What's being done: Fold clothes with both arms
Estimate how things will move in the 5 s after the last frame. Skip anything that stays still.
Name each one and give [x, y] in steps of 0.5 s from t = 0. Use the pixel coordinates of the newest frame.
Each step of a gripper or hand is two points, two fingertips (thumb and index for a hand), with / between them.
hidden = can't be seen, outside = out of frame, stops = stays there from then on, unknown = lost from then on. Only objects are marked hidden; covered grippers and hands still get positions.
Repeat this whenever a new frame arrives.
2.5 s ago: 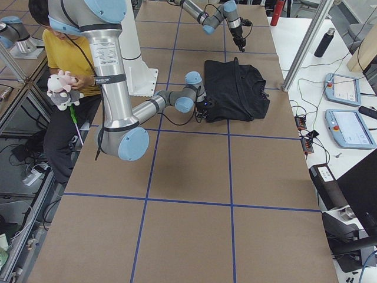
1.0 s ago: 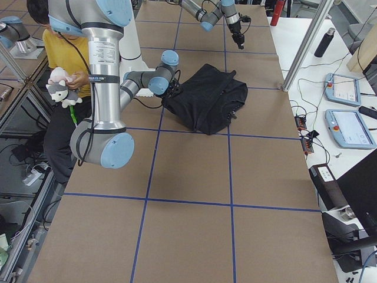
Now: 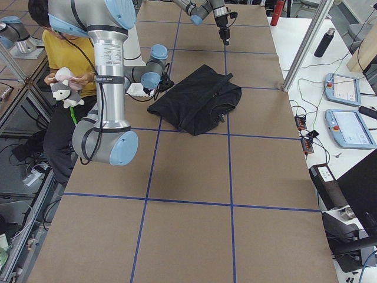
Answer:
black t-shirt: [197, 100] [197, 100] [197, 100] [197, 100] [197, 100] [198, 100] [206, 94] [213, 89] [220, 86] [222, 86] [225, 86]
pink plush toy: [67, 79] [66, 79] [66, 79] [65, 80] [64, 79] [62, 77] [60, 85] [58, 94] [58, 99] [59, 97] [61, 95]
grey and white plush cow: [67, 94] [66, 95] [65, 95] [65, 95] [65, 90] [63, 79] [61, 81] [58, 83] [57, 85] [59, 88] [61, 90]
hand on the left: [55, 77]/[56, 81] [53, 75]/[55, 80] [52, 74]/[54, 79] [51, 74]/[54, 79] [51, 72]/[53, 77] [48, 66]/[51, 72] [50, 71]/[52, 77] [51, 75]/[52, 81] [53, 78]/[53, 84] [54, 78]/[55, 84] [56, 78]/[56, 83]
hand on the right: [77, 75]/[70, 80] [77, 75]/[71, 80] [77, 76]/[72, 81] [77, 76]/[73, 81] [78, 79]/[72, 87] [78, 85]/[70, 99] [75, 84]/[68, 95] [72, 82]/[65, 92] [71, 81]/[64, 89] [72, 81]/[66, 88] [73, 80]/[68, 87]
robot's left gripper: [223, 46]/[225, 47] [208, 59]/[211, 60] [203, 63]/[206, 65] [201, 65]/[204, 67] [202, 66]/[204, 67] [204, 66]/[204, 66] [209, 62]/[209, 63] [231, 57]/[232, 57] [253, 57]/[254, 57] [262, 60]/[262, 61] [265, 58]/[266, 59]
robot's right gripper: [164, 87]/[153, 94] [192, 81]/[181, 92] [201, 80]/[191, 90] [203, 79]/[193, 90] [204, 79]/[194, 89] [206, 79]/[195, 90] [207, 79]/[196, 90] [208, 79]/[198, 90] [210, 79]/[199, 90] [210, 78]/[199, 89] [210, 72]/[200, 83]

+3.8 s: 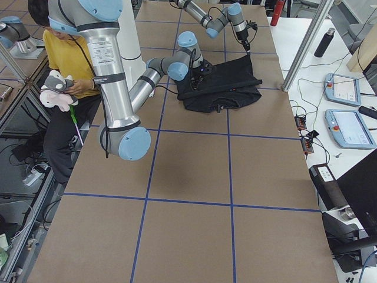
black t-shirt: [219, 85] [221, 86] [224, 86] [227, 86] [227, 86] [227, 86] [227, 86] [227, 86] [227, 86] [224, 88] [220, 90]
pink plush toy: [57, 99] [59, 97] [60, 96] [62, 94] [63, 94] [64, 94] [65, 94] [64, 88] [62, 82] [60, 84] [59, 87]
grey and white plush cow: [57, 84] [59, 87] [60, 89] [62, 92] [63, 88] [64, 85] [65, 81] [69, 78] [74, 75] [73, 78] [70, 82]
hand on the left: [52, 78]/[53, 84] [54, 78]/[54, 84] [56, 78]/[56, 84] [58, 78]/[57, 83] [58, 77]/[57, 82] [58, 76]/[58, 82] [58, 75]/[58, 81] [54, 74]/[53, 79] [50, 72]/[49, 78] [52, 71]/[52, 77] [57, 71]/[57, 76]
hand on the right: [71, 81]/[64, 90] [71, 81]/[65, 89] [72, 81]/[67, 88] [73, 80]/[69, 87] [73, 78]/[69, 85] [73, 76]/[69, 84] [73, 74]/[68, 83] [77, 76]/[69, 83] [81, 77]/[70, 83] [80, 78]/[71, 85] [79, 78]/[72, 87]
robot's left gripper: [248, 55]/[248, 55] [261, 60]/[261, 60] [265, 59]/[265, 59] [268, 51]/[270, 54] [262, 45]/[264, 48] [251, 41]/[253, 44] stops
robot's right gripper: [209, 79]/[199, 90] [210, 79]/[199, 90] [210, 74]/[200, 85] [207, 66]/[198, 78] [198, 69]/[192, 79] [190, 77]/[192, 85] [190, 80]/[193, 85] [188, 83]/[191, 87] [189, 85]/[190, 87] [191, 86]/[191, 86] [184, 96]/[184, 96]

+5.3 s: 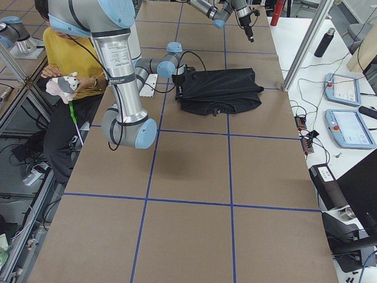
pink plush toy: [58, 90] [60, 92] [62, 94] [61, 94] [62, 95] [64, 97] [65, 99] [64, 97] [64, 95] [64, 92] [65, 90]
grey and white plush cow: [68, 84] [67, 86] [66, 87] [65, 89] [67, 89] [68, 91] [69, 93] [69, 93] [67, 91] [65, 90] [64, 89]
hand on the left: [59, 71]/[61, 75] [62, 72]/[62, 77] [65, 73]/[64, 78] [66, 74]/[68, 79] [67, 75]/[68, 80] [67, 77]/[66, 83] [67, 79]/[64, 85] [67, 78]/[67, 83] [63, 79]/[63, 85] [60, 81]/[58, 87] [57, 82]/[55, 89]
robot's right gripper: [181, 98]/[181, 98] [182, 93]/[183, 100] [192, 86]/[194, 95] [200, 92]/[202, 94] [199, 93]/[202, 95] [198, 94]/[200, 96] [198, 95]/[199, 96] [202, 96]/[202, 96] [197, 106]/[197, 106] [196, 100]/[198, 105] [195, 97]/[188, 107]

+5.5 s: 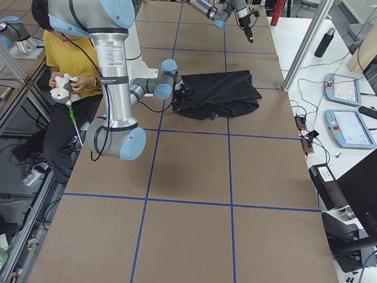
pink plush toy: [65, 91] [66, 92] [65, 93] [66, 93] [66, 93] [65, 92] [60, 91] [56, 90] [54, 95] [53, 100] [51, 105]
grey and white plush cow: [63, 90] [64, 92] [64, 93] [64, 94] [65, 94] [66, 95] [70, 100] [73, 104] [76, 107] [79, 109] [81, 112]
hand on the left: [59, 79]/[57, 85] [61, 79]/[58, 87] [62, 80]/[58, 88] [62, 81]/[59, 88] [62, 81]/[59, 88] [61, 82]/[57, 89] [57, 83]/[52, 89] [52, 83]/[48, 89] [51, 88]/[47, 93] [51, 93]/[46, 98] [50, 99]/[45, 103]
hand on the right: [75, 79]/[70, 85] [75, 81]/[72, 89] [75, 81]/[71, 92] [77, 83]/[73, 92] [78, 84]/[74, 92] [80, 86]/[76, 93] [80, 88]/[77, 96] [81, 91]/[79, 98] [84, 93]/[81, 100] [86, 95]/[83, 103] [87, 98]/[84, 105]
robot's left gripper: [249, 42]/[251, 43] [249, 42]/[251, 43] [249, 42]/[251, 43] [249, 41]/[251, 43] [248, 41]/[250, 43] [248, 41]/[250, 43] [249, 41]/[251, 43] [241, 39]/[245, 39] [220, 43]/[224, 41] [199, 51]/[204, 50] [188, 60]/[193, 61]
robot's right gripper: [189, 103]/[179, 112] [183, 106]/[174, 115] [183, 107]/[174, 115] [183, 107]/[175, 114] [182, 107]/[176, 112] [181, 109]/[180, 110] [181, 107]/[181, 107] [176, 105]/[175, 105] [171, 101]/[170, 101] [169, 99]/[169, 99] [168, 99]/[168, 99]

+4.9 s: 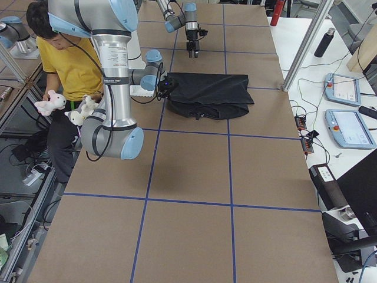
black t-shirt: [208, 96] [208, 96] [208, 96] [208, 96] [208, 96] [207, 96] [204, 95] [200, 93] [209, 93] [214, 93] [217, 93]
pink plush toy: [51, 104] [49, 109] [52, 109] [56, 109] [53, 110] [16, 114] hidden hidden hidden hidden hidden
grey and white plush cow: [82, 111] [75, 119] [73, 122] [71, 124] [70, 126] [76, 131] [75, 131] [73, 130] [68, 126] hidden hidden
hand on the left: [50, 98]/[46, 103] [48, 103]/[43, 107] [50, 104]/[45, 109] [52, 106]/[48, 111] [50, 108]/[45, 114] [26, 118]/[18, 121] [39, 126]/[34, 129] [62, 133]/[60, 139] [61, 122]/[60, 128] [46, 138]/[42, 145] [27, 160]/[20, 169]
hand on the right: [88, 97]/[85, 104] [79, 104]/[77, 111] [77, 105]/[77, 113] [75, 106]/[77, 116] [75, 108]/[77, 118] [78, 113]/[77, 120] [77, 113]/[76, 119] [76, 112]/[75, 118] [70, 108]/[70, 114] [70, 110]/[70, 117] [71, 113]/[72, 120]
robot's left gripper: [189, 59]/[194, 59] [178, 65]/[183, 67] [171, 69]/[175, 70] [168, 71]/[171, 73] [167, 73]/[170, 74] [169, 73]/[169, 73] [168, 67]/[168, 67] [176, 54]/[176, 54] [207, 56]/[207, 56] [223, 57]/[223, 57] [232, 61]/[232, 61]
robot's right gripper: [169, 99]/[168, 99] [168, 98]/[168, 99] [168, 98]/[168, 98] [168, 98]/[168, 98] [168, 98]/[167, 98] [167, 97]/[166, 97] [166, 95]/[166, 96] [165, 87]/[164, 87] [190, 84]/[190, 84] [219, 89]/[219, 89] [227, 93]/[227, 93]

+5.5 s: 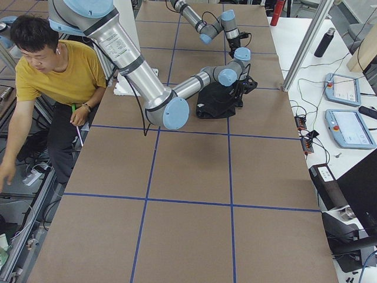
green-handled reacher stick: [78, 128] [78, 128] [77, 129] [76, 131] [73, 134] [67, 141] [61, 148] [57, 153] [55, 155] [53, 156] [52, 157]
hand on the left: [10, 182]/[0, 191] [55, 162]/[53, 169] [72, 147]/[72, 154] [73, 136]/[73, 144] [73, 125]/[72, 134] [67, 118]/[65, 126] [61, 112]/[59, 118] [57, 108]/[54, 113] [55, 108]/[53, 114] stops
hand on the right: [72, 117]/[74, 124] [73, 116]/[74, 124] [73, 117]/[74, 125] [72, 118]/[73, 126] [71, 119]/[72, 126] [66, 113]/[66, 120] [62, 108]/[60, 114] [59, 105]/[56, 111] [58, 105]/[55, 111] stops
robot's left gripper: [238, 65]/[240, 65] [243, 62]/[250, 62] [245, 56]/[252, 56] [246, 42]/[247, 45] [241, 22]/[238, 27] [238, 1]/[235, 7] outside/[232, 0] outside outside stops
robot's right gripper: [236, 99]/[235, 99] [249, 93]/[242, 99] [256, 90]/[247, 99] [260, 112]/[256, 125] [259, 145]/[261, 160] [247, 162]/[250, 181] [239, 162]/[242, 181] [237, 163]/[240, 182] [236, 166]/[239, 185] [237, 165]/[239, 183] [238, 160]/[242, 178]

